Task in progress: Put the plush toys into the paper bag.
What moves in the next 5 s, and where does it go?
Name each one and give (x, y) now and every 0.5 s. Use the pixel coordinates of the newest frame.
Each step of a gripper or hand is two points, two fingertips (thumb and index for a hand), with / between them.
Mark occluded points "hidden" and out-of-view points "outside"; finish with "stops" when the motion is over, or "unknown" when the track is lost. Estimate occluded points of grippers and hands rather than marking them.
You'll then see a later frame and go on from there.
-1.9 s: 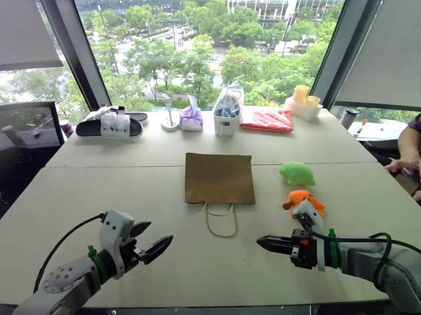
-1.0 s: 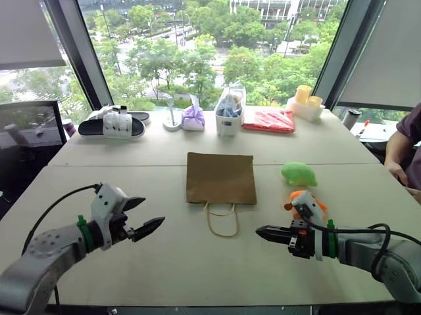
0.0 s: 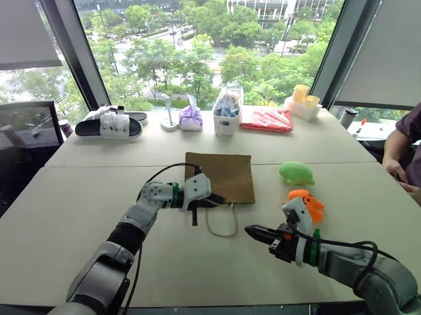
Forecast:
orange plush toy: (305, 205) (302, 204) (299, 203) (298, 203) (298, 203) (298, 203) (298, 203) (300, 201) (269, 191) (232, 182) (228, 180)
left gripper: (225, 199)/(225, 201) (231, 178)/(230, 180) (236, 157)/(236, 160) (251, 134)/(250, 136) (241, 119)/(241, 121) (240, 125)/(240, 128) (243, 133)/(243, 136) (244, 135)/(244, 137) (243, 131)/(243, 133) (251, 130)/(251, 133) (245, 127)/(245, 129)
right gripper: (245, 229)/(247, 227) (232, 216)/(234, 214) (219, 202)/(221, 200) (213, 197)/(216, 195) (214, 197)/(216, 195) (214, 191)/(221, 184) (274, 188)/(296, 182) (291, 197)/(305, 190) (264, 194)/(274, 187) (228, 186)/(237, 177) (255, 172)/(271, 165)
hand on the left: (405, 176)/(402, 181) (402, 173)/(399, 178) (399, 170)/(395, 174) (390, 165)/(386, 169) (387, 165)/(383, 168) (389, 165)/(386, 169) (387, 164)/(384, 168) (389, 161)/(384, 165) stops
hand on the right: (400, 183)/(407, 190) outside outside outside outside (405, 134)/(397, 139) (406, 123)/(401, 132) (415, 116)/(416, 123) (418, 116)/(420, 121) stops

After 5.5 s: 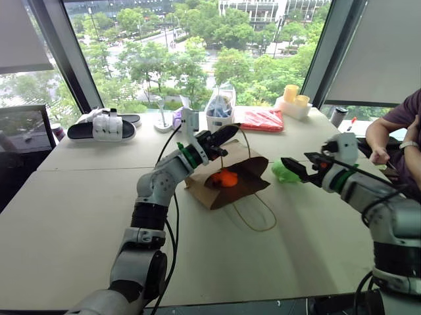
brown paper bag: (227, 175) (227, 175) (227, 174) (227, 173) (227, 172) (227, 173) (228, 173) (229, 172) (230, 171) (235, 180) (239, 186)
green plush toy: (289, 171) (292, 171) (288, 172) (259, 175) (242, 173) (244, 175) (245, 177) (246, 176) (246, 168) (244, 177) (243, 182)
left gripper: (239, 123)/(239, 126) (239, 123)/(240, 125) (238, 119)/(239, 122) (243, 115)/(244, 118) (239, 110)/(240, 112) (233, 107)/(234, 110) (232, 107)/(234, 109) (233, 106)/(234, 109) (234, 107)/(235, 110) (228, 114)/(229, 116) (221, 116)/(223, 119)
right gripper: (281, 158)/(304, 154) (279, 167)/(297, 161) (279, 173)/(291, 166) (251, 177)/(263, 169) (233, 177)/(249, 164) (237, 184)/(255, 174) (253, 204)/(261, 202) (264, 208)/(266, 209) (276, 170)/(278, 170) (277, 158)/(279, 157) (275, 159)/(277, 157)
hand on the left: (389, 157)/(384, 163) (392, 158)/(386, 163) (393, 158)/(387, 163) (393, 157)/(387, 163) (393, 157)/(387, 162) (394, 157)/(389, 163) (395, 159)/(390, 164) (397, 160)/(391, 165) (394, 158)/(388, 163) stops

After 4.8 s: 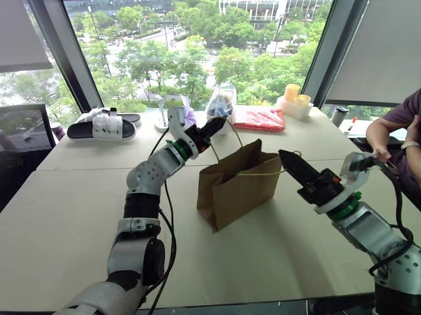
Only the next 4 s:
brown paper bag: (238, 186) (239, 186) (241, 186) (242, 186) (244, 186) (251, 182) (258, 175) (252, 174) (249, 172)
left gripper: (224, 117)/(226, 120) (205, 121)/(206, 124) (193, 149)/(201, 156) (199, 172)/(212, 188) (220, 181)/(229, 196) (229, 180)/(231, 182) (233, 172)/(236, 174) (227, 165)/(232, 176) (215, 148)/(224, 169)
right gripper: (278, 151)/(280, 150) (267, 183)/(269, 182) (245, 195)/(248, 194) (231, 197)/(233, 195) (234, 190)/(237, 188) (245, 188)/(247, 186) (252, 196)/(255, 194) (247, 199)/(250, 197) (239, 201)/(241, 199)

